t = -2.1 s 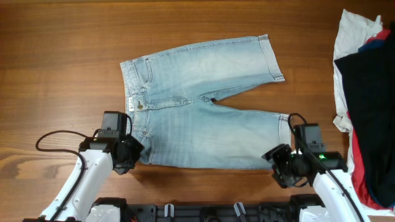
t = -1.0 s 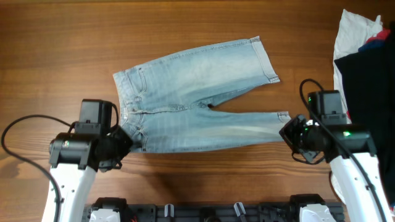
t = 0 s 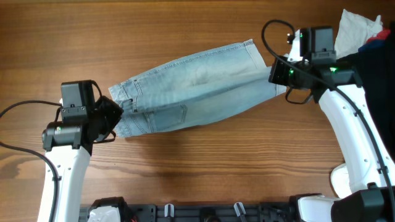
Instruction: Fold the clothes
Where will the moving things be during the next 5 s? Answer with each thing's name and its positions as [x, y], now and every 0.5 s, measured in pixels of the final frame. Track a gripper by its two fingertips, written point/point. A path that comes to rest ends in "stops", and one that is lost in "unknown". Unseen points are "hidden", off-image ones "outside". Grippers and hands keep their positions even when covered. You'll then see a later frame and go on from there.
light blue denim shorts: [195, 90] [192, 89] [191, 88] [190, 88] [189, 88] [191, 89] [204, 98] [223, 106] [222, 108] [219, 110] [199, 106]
robot's left gripper: [115, 113]/[115, 113] [110, 108]/[110, 108] [112, 97]/[112, 96] [100, 108]/[115, 89] [103, 131]/[119, 112] [103, 133]/[119, 114] [103, 134]/[119, 114] [121, 109]/[143, 96] [151, 109]/[171, 103] [148, 115]/[149, 115] [142, 95]/[143, 94]
robot's right gripper: [275, 70]/[275, 71] [263, 62]/[263, 62] [255, 53]/[255, 53] [243, 55]/[270, 60] [250, 83]/[273, 91] [252, 83]/[265, 92] [287, 118]/[288, 118] [288, 105]/[315, 122] [284, 102]/[311, 118] [280, 103]/[287, 105] [207, 124]/[207, 124]

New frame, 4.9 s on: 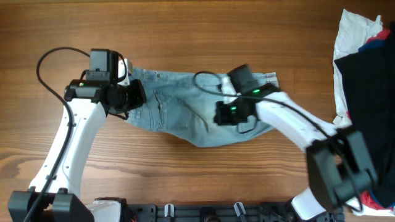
light blue denim shorts: [201, 107] [188, 105] [193, 106] [203, 108] [212, 113] [214, 115] [216, 115] [214, 116] [209, 120] [205, 119] [202, 118]
robot's left gripper: [143, 99]/[144, 98] [142, 87]/[143, 87] [150, 90]/[151, 89] [179, 88]/[180, 88] [214, 101]/[216, 101] [195, 97]/[211, 93] [179, 102]/[196, 98] [179, 124]/[190, 121] [167, 141]/[187, 137] [149, 92]/[172, 86] [152, 134]/[155, 133]
robot's right gripper: [215, 121]/[215, 121] [173, 132]/[173, 131] [248, 118]/[248, 118] [248, 127]/[248, 127] [248, 127]/[248, 127] [251, 128]/[251, 128] [247, 117]/[249, 117] [246, 135]/[250, 136] [247, 111]/[253, 112] [235, 123]/[243, 124] [228, 120]/[239, 121]

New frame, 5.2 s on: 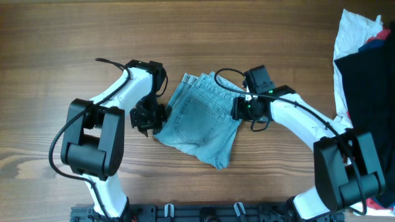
light blue denim shorts: [201, 117] [201, 117] [185, 112] [145, 98] [120, 88] [106, 82] [92, 75] [81, 75] [71, 75] stops
robot's left gripper: [149, 136]/[155, 135] [162, 88]/[189, 87] [184, 107]/[188, 107] [153, 102]/[154, 102] [66, 80]/[67, 80] [73, 45]/[99, 35] [144, 82]/[147, 81] [119, 99]/[119, 99] [104, 105]/[105, 105] [123, 82]/[152, 75] [120, 96]/[153, 89]
robot's right gripper: [233, 114]/[249, 116] [244, 102]/[268, 103] [244, 104]/[269, 106] [245, 106]/[270, 107] [245, 107]/[270, 108] [245, 107]/[270, 109] [246, 111]/[271, 113] [246, 113]/[271, 115] [246, 113]/[271, 115] [239, 84]/[269, 86] [274, 93]/[306, 100]

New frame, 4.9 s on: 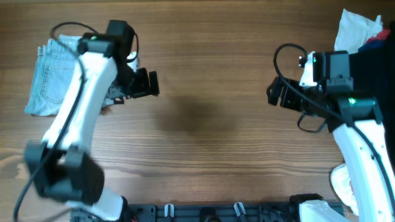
robot's left gripper: [126, 101]/[157, 94] [93, 108]/[132, 105] [97, 130]/[133, 123] [98, 130]/[133, 123] [98, 130]/[133, 123] [98, 130]/[133, 123] [98, 130]/[133, 123] [97, 131]/[132, 124] [99, 128]/[129, 121] [111, 118]/[141, 119] [114, 118]/[144, 119]
robot's right gripper: [269, 91]/[300, 98] [304, 123]/[340, 128] [292, 125]/[327, 129] [292, 125]/[327, 129] [277, 125]/[309, 120] [266, 120]/[298, 111] stops

